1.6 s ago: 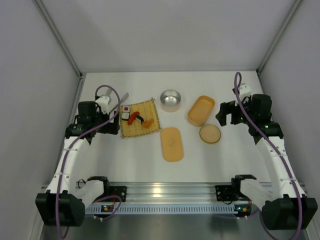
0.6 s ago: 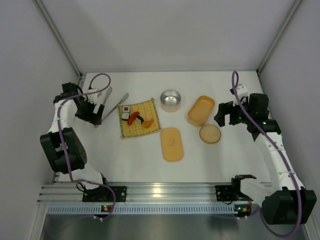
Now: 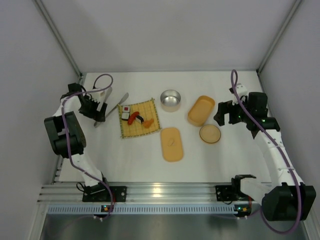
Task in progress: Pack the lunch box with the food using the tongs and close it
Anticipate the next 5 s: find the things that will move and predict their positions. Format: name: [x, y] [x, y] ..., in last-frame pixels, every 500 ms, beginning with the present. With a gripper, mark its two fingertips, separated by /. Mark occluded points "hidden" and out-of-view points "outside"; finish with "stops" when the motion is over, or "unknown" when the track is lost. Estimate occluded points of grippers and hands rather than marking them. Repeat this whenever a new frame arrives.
metal tongs: [109, 107] [109, 107] [109, 107] [108, 106] [106, 104] [106, 108] [108, 114] [112, 114] [117, 115] [119, 117] [120, 118]
robot's left gripper: [93, 115]/[105, 120] [99, 111]/[110, 116] [103, 108]/[112, 113] [105, 111]/[110, 113] [101, 105]/[106, 108] [101, 109]/[107, 114] [106, 115]/[110, 119] [110, 115]/[113, 117] [116, 117]/[117, 118] [119, 117]/[120, 118] [120, 118]/[121, 119]
robot's right gripper: [214, 117]/[230, 112] [215, 118]/[231, 113] [215, 118]/[230, 113] [214, 118]/[230, 113] [214, 118]/[230, 113] [215, 117]/[231, 112] [214, 117]/[230, 111] [184, 108]/[194, 92] [162, 115]/[164, 93] [140, 130]/[136, 110] [127, 121]/[123, 102]

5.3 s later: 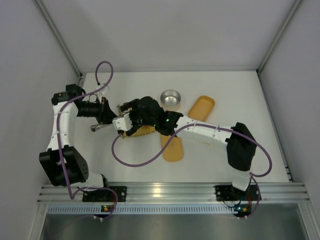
metal tongs: [121, 119] [121, 119] [124, 119] [126, 119] [127, 120] [127, 120] [128, 121] [129, 121] [129, 121] [128, 120] [127, 122]
robot's left gripper: [120, 120]/[121, 120] [120, 120]/[121, 120] [118, 118]/[122, 123] [120, 119]/[125, 125] [124, 123]/[127, 127] [124, 125]/[126, 128] [124, 126]/[127, 128] [126, 126]/[129, 128] stops
robot's right gripper: [127, 120]/[123, 105] [126, 115]/[125, 113] [128, 116]/[128, 115] [130, 116]/[130, 115] [131, 116]/[130, 115] [131, 117]/[130, 116] [131, 118]/[130, 116] [132, 118]/[132, 116] [132, 117]/[132, 116] [132, 117]/[131, 115] [133, 121]/[132, 120]

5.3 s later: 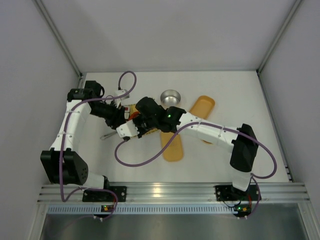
robot's left gripper: [127, 126]/[129, 129] [126, 128]/[129, 132] [126, 129]/[130, 133] [128, 133]/[130, 136] [129, 133]/[130, 135] [130, 134]/[131, 135] [129, 131]/[131, 134] [129, 129]/[132, 133] [132, 131]/[133, 133] [132, 132]/[132, 133] [127, 128]/[132, 132]
robot's right gripper: [135, 125]/[135, 123] [135, 125]/[135, 124] [136, 125]/[136, 124] [135, 123]/[135, 122] [137, 125]/[135, 120] [139, 126]/[136, 120] [137, 123]/[136, 121] [139, 125]/[138, 123] [139, 124]/[138, 123] [147, 132]/[141, 113] [197, 108]/[206, 88]

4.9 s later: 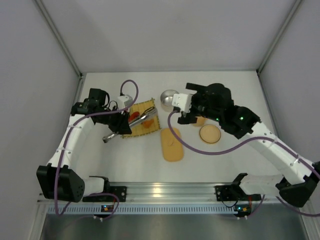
metal tongs: [131, 125] [130, 122] [124, 124] [117, 125] [116, 123] [118, 124] [119, 125] [119, 124] [121, 125] [121, 123] [125, 112]
sushi roll with orange centre: [139, 119] [139, 119] [139, 119] [139, 119] [139, 119] [139, 119] [139, 119] [139, 119] [140, 118] [140, 115] [144, 105]
robot's left gripper: [129, 130]/[132, 132] [124, 126]/[130, 131] [116, 126]/[122, 132] [110, 128]/[116, 133] [109, 124]/[116, 128] [114, 129]/[119, 133] [115, 128]/[120, 131] [114, 127]/[120, 130] [117, 128]/[122, 131] [118, 130]/[121, 132] [120, 113]/[123, 115]
robot's right gripper: [181, 111]/[186, 89] [215, 118]/[229, 101] [216, 124]/[231, 110] [215, 128]/[230, 114] stops

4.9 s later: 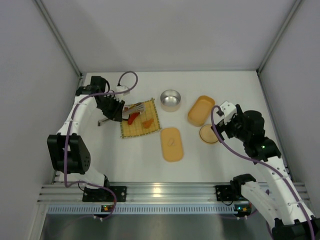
metal tongs: [122, 115] [138, 101] [151, 101] [154, 98] [127, 95] [116, 114] [113, 116] [117, 118] [119, 119] [121, 119] [129, 108]
sushi roll with orange centre: [141, 107] [157, 94] [169, 97] [171, 100] [170, 99] stops
sushi roll with red centre: [126, 109] [126, 109] [126, 109] [126, 109] [126, 109] [126, 109] [126, 109] [126, 109] [126, 109] [126, 109] [138, 98]
robot's left gripper: [119, 119]/[122, 121] [135, 106]/[138, 108] [150, 106]/[152, 108] [150, 102]/[155, 105] [131, 99]/[137, 102] [109, 122]/[118, 124] [105, 121]/[115, 122] [112, 121]/[121, 123] [114, 124]/[122, 126] [116, 124]/[122, 125] [123, 107]/[128, 109]

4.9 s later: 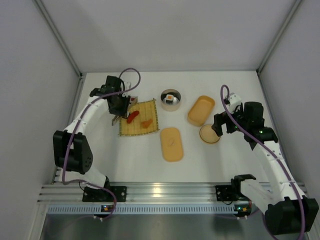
metal tongs: [125, 110] [145, 101] [156, 104] [151, 103] [136, 104] [105, 111] [104, 112] [103, 112] [104, 112] [105, 107] [106, 99]
sushi roll with red centre: [133, 100] [163, 91] [172, 99] [172, 102] stops
sushi roll with pale centre: [125, 115] [125, 115] [125, 115] [125, 115] [125, 115] [125, 115] [125, 115] [125, 114] [125, 114] [126, 106] [128, 96]
robot's left gripper: [121, 115]/[126, 116] [143, 105]/[148, 107] [152, 109]/[156, 111] [150, 106]/[157, 110] [119, 108]/[126, 111] [100, 114]/[103, 119] [99, 113]/[101, 119] [97, 113]/[98, 120] [98, 113]/[99, 120] [99, 114]/[100, 118] [98, 105]/[100, 110]

